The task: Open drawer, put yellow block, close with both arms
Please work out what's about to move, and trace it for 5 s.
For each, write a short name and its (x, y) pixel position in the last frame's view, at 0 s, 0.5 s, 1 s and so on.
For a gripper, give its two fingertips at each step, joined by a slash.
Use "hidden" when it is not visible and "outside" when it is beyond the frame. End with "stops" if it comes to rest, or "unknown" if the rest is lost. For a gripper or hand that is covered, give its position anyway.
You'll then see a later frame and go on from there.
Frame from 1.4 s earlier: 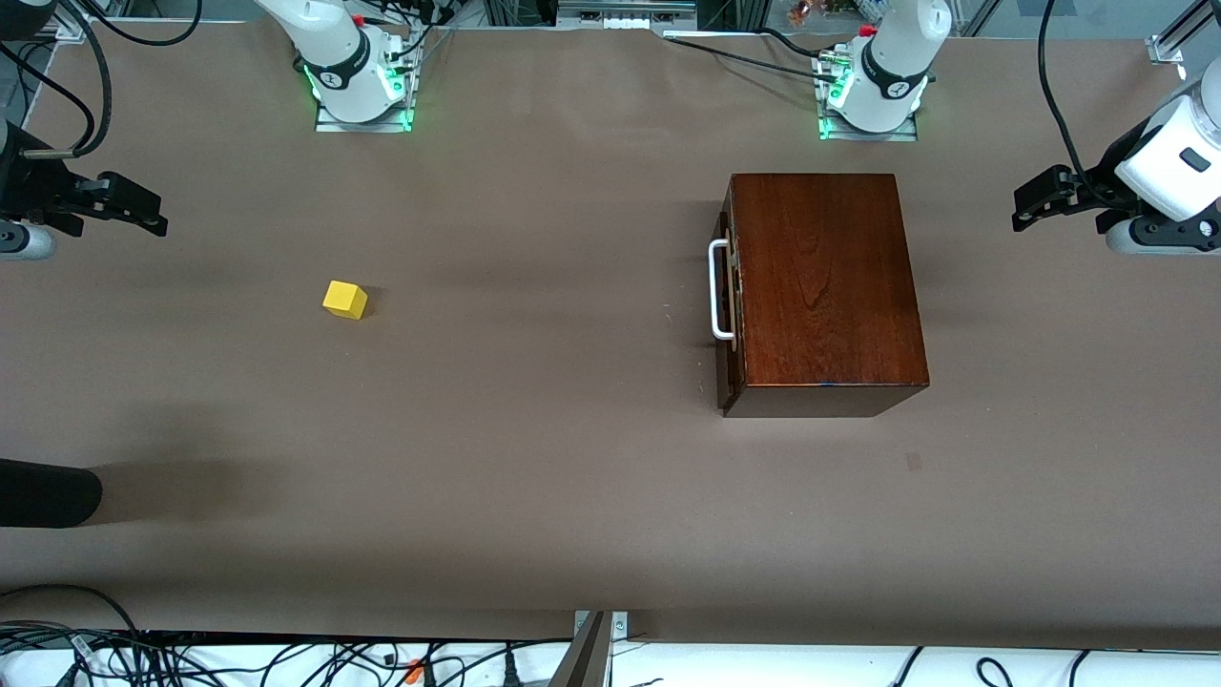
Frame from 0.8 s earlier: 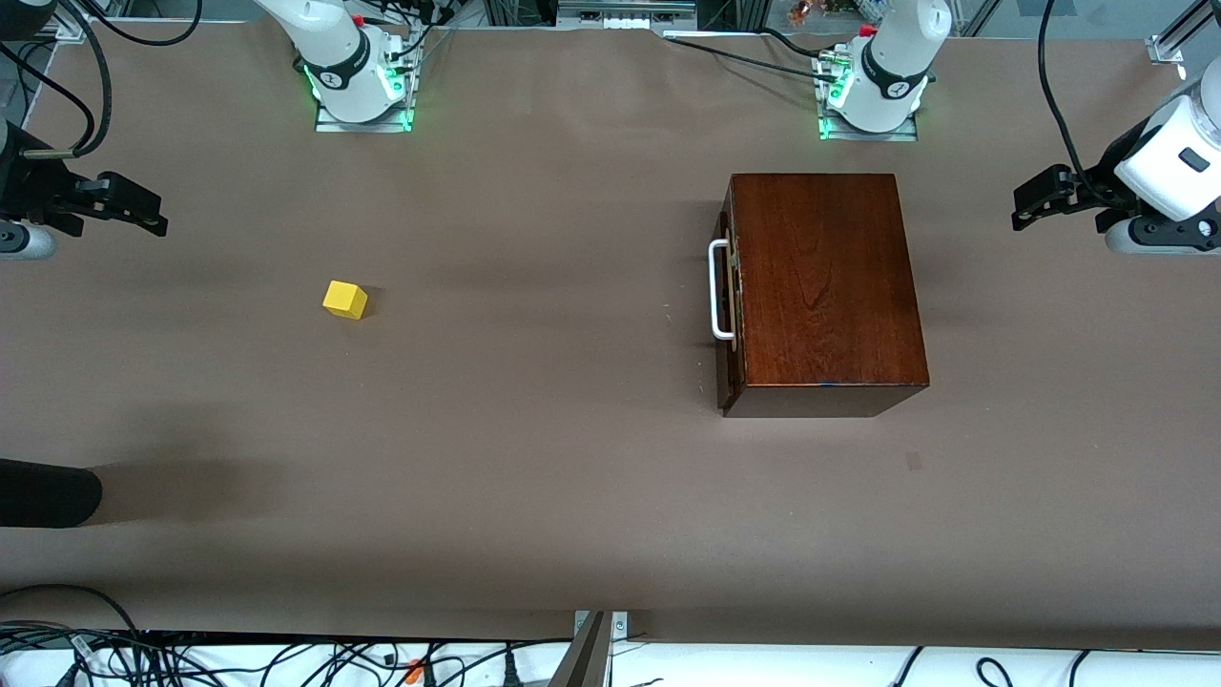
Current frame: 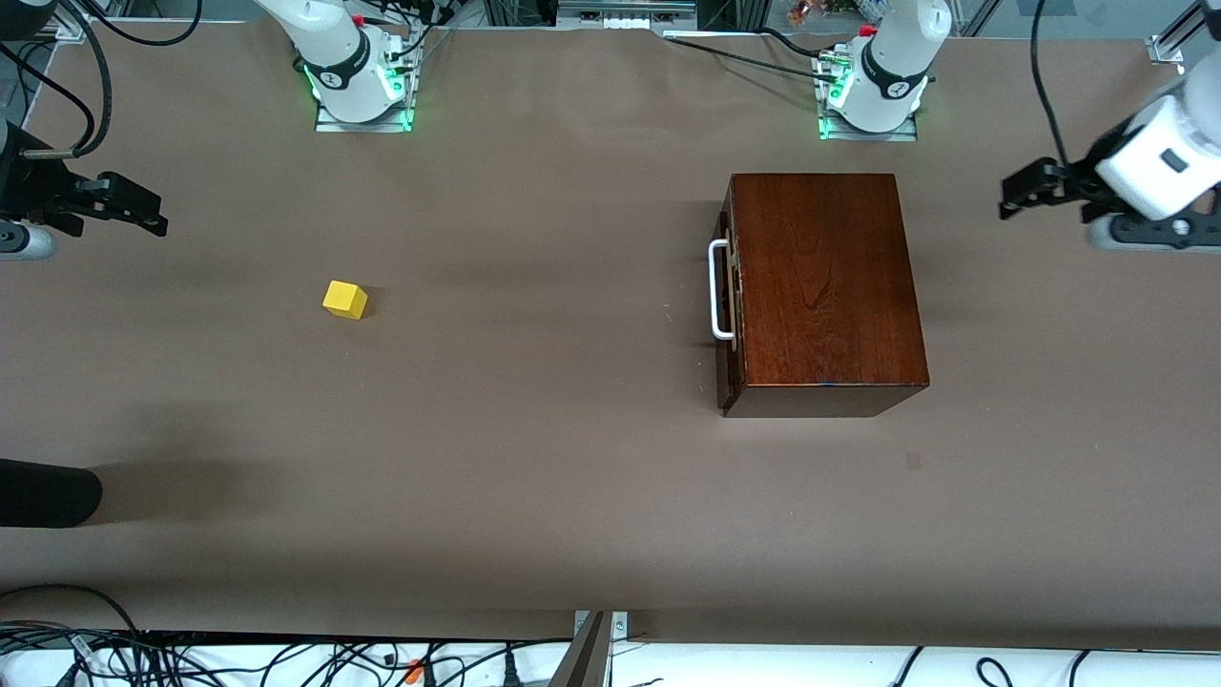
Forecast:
wooden drawer with white handle: (807, 290) (807, 290) (807, 290) (807, 290) (807, 290) (807, 290) (805, 290) (797, 290) (782, 290) (775, 290) (762, 290)
robot's left gripper: (1005, 212)/(1082, 215) (881, 209)/(951, 221) (752, 240)/(818, 246) (679, 257)/(738, 260) (668, 277)/(723, 277) (668, 287)/(720, 287) (664, 288)/(716, 287) (654, 290)/(705, 288) (633, 290)/(686, 288) (626, 289)/(678, 288) (614, 288)/(667, 287)

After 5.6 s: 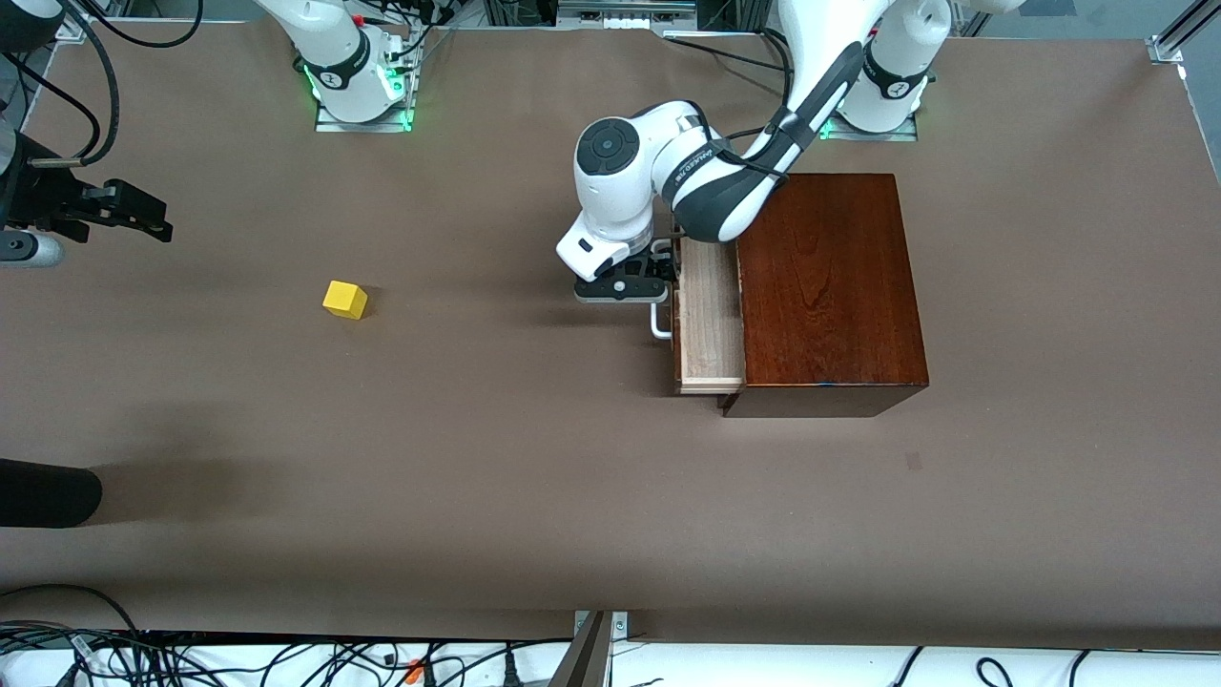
yellow block: (345, 300) (345, 300) (345, 300) (345, 300) (345, 300) (345, 300) (345, 300) (331, 293) (307, 283) (277, 265) (361, 242)
robot's left gripper: (602, 286)/(655, 286) (601, 276)/(657, 275) (669, 269)/(732, 263) (810, 276)/(881, 277) (954, 253)/(1032, 261) (1036, 236)/(1118, 242) (1038, 233)/(1119, 242) (1036, 233)/(1117, 241) (1033, 232)/(1114, 242) (1030, 232)/(1112, 241) (1023, 230)/(1105, 241)
robot's right gripper: (89, 234)/(165, 234) (129, 223)/(201, 229) (206, 196)/(273, 204) (248, 217)/(302, 228) (288, 247)/(334, 260) (308, 277)/(350, 289) (315, 291)/(357, 303) (330, 306)/(355, 313) (326, 307)/(352, 313) (247, 270)/(282, 275) (346, 247)/(385, 248)

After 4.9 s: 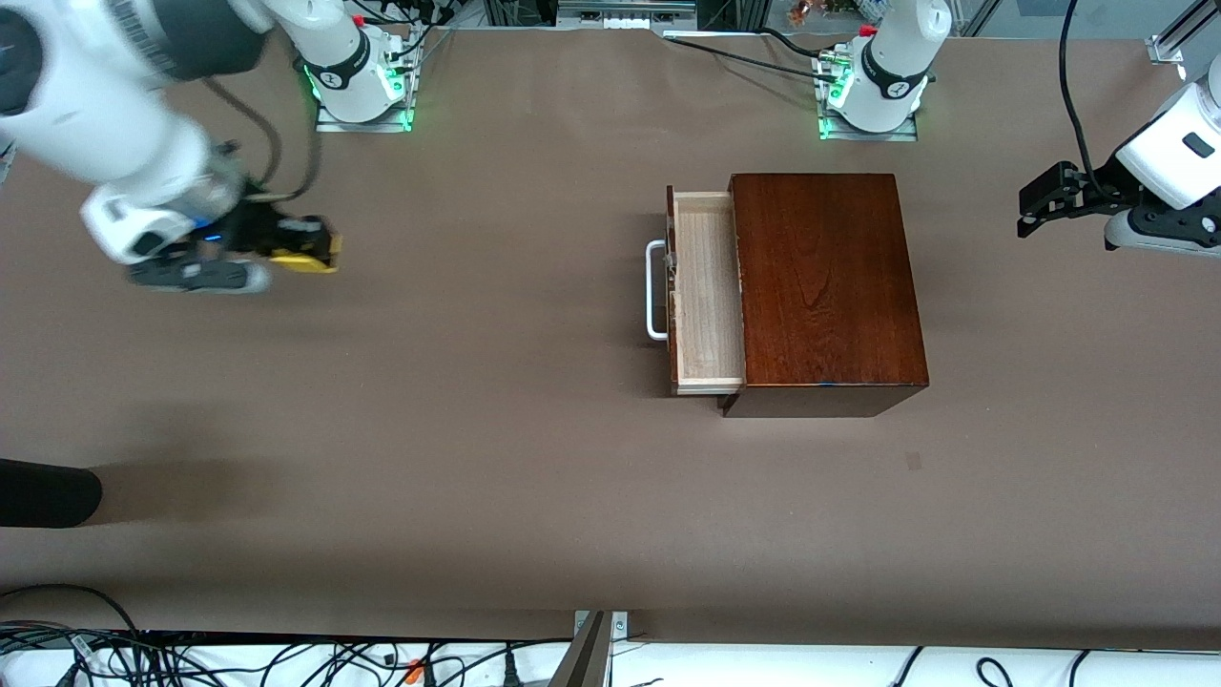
yellow block: (309, 250) (490, 221) (634, 209) (691, 230) (701, 257) (708, 266) stops
robot's left gripper: (1023, 230)/(1104, 241) (1023, 230)/(1105, 241) (1024, 229)/(1105, 240) (1022, 229)/(1103, 240) (1022, 229)/(1103, 240) (1022, 227)/(1104, 238) (1023, 227)/(1104, 238) (1023, 227)/(1105, 238) (1023, 225)/(1104, 236) (940, 205)/(1011, 227) (771, 172)/(828, 212)
robot's right gripper: (289, 259)/(328, 261) (494, 211)/(531, 220) (624, 204)/(649, 228) (678, 215)/(686, 247) (686, 251)/(689, 281) (696, 257)/(698, 287) (696, 252)/(698, 290) (679, 229)/(680, 283) (555, 211)/(577, 272) (375, 239)/(429, 284) (212, 234)/(281, 256)

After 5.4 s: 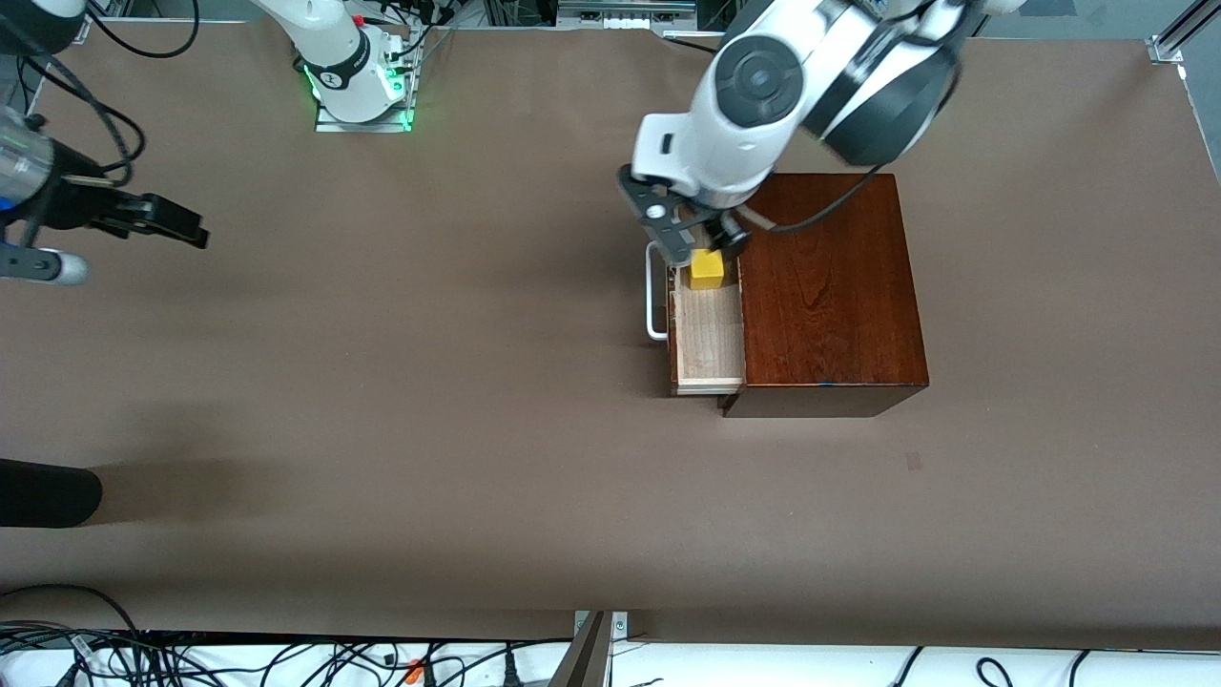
wooden drawer with white handle: (746, 290) (746, 290) (746, 290) (749, 290) (770, 290) (792, 290) (797, 290) stops
robot's left gripper: (680, 191)/(718, 243) (629, 225)/(629, 282) (622, 255)/(610, 305) (640, 261)/(626, 311) (665, 261)/(653, 312) (688, 269)/(679, 321) (697, 273)/(690, 325) (698, 274)/(692, 326) (674, 236)/(691, 291) (730, 199)/(781, 241) (911, 215)/(987, 244)
robot's right gripper: (134, 231)/(204, 241) (110, 242)/(184, 245) stops

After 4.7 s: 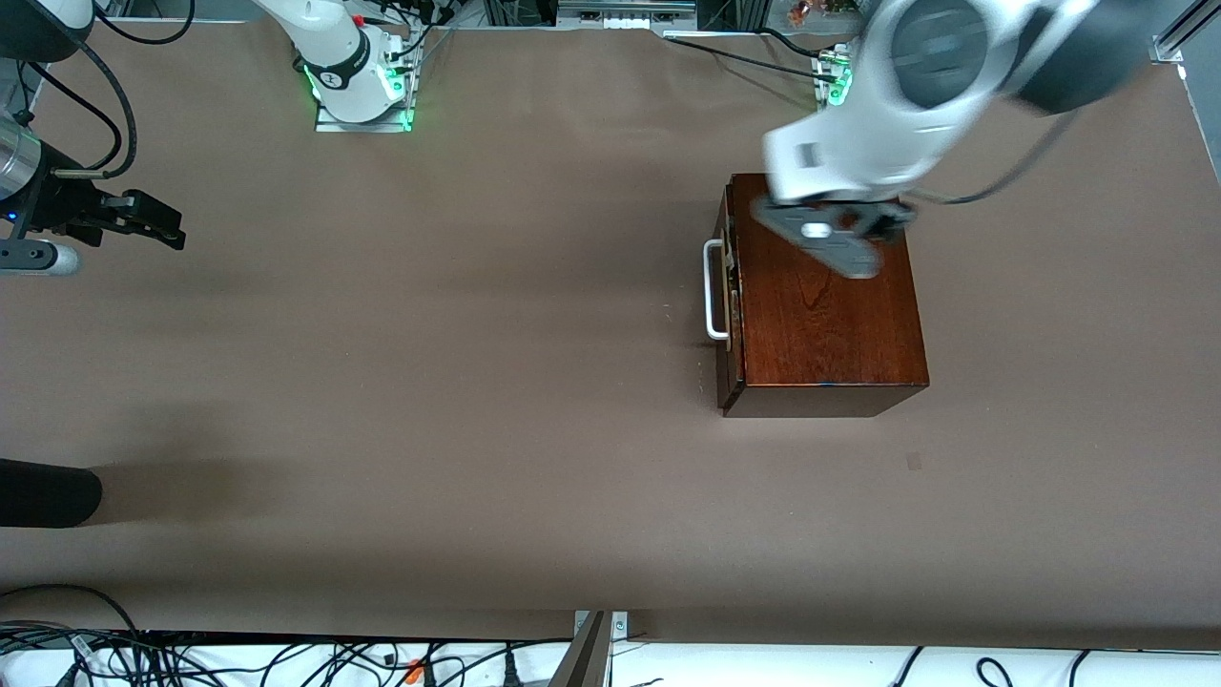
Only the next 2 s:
robot's left gripper: (800, 194)/(862, 233) (985, 249)/(1066, 271) (1030, 238)/(1113, 243) (1019, 232)/(1099, 234) (1024, 232)/(1104, 234)

